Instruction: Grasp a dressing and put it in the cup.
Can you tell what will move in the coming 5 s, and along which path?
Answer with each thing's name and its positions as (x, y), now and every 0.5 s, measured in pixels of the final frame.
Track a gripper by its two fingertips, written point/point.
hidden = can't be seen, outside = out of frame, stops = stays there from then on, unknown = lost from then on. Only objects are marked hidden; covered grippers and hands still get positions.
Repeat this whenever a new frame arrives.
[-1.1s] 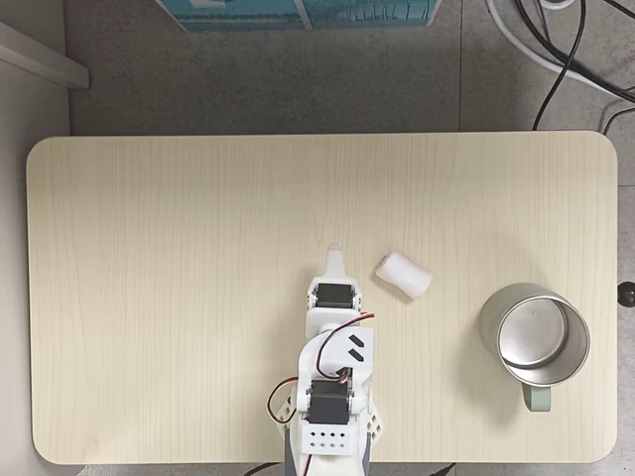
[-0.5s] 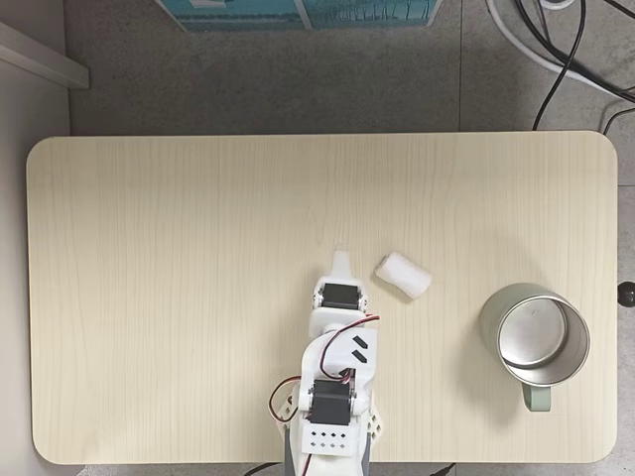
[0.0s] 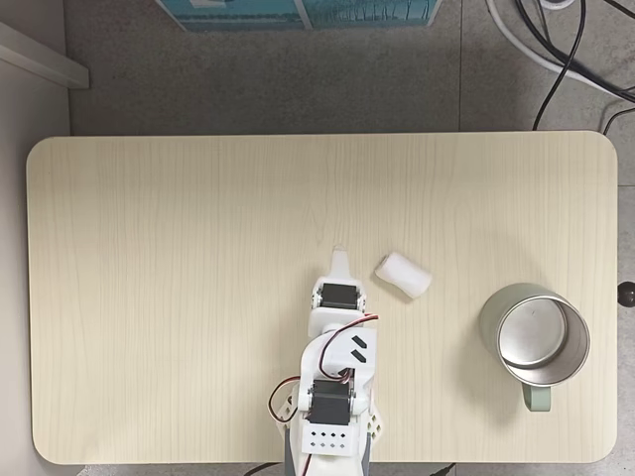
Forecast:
white robot gripper: (339, 248)/(339, 245) (368, 241)/(365, 248) (396, 233)/(390, 250) (414, 233)/(405, 257) (419, 244)/(402, 271) (423, 254)/(399, 284) (429, 262)/(407, 290) (437, 271)/(418, 295) (444, 279)/(428, 300) (502, 322)/(485, 339) (545, 356)/(525, 374)

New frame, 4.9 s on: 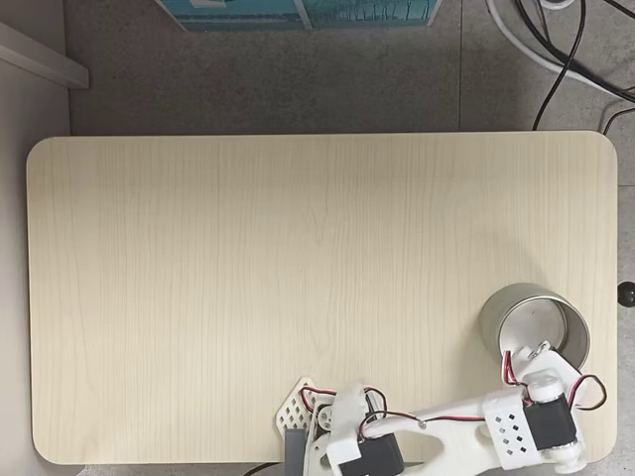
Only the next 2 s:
white gauze dressing roll: hidden (548, 354) (550, 336) (541, 332) (541, 332)
white robot gripper: (542, 359)/(522, 377) (560, 346)/(538, 364) (591, 327)/(536, 364) (591, 317)/(536, 362) (579, 304)/(532, 348)

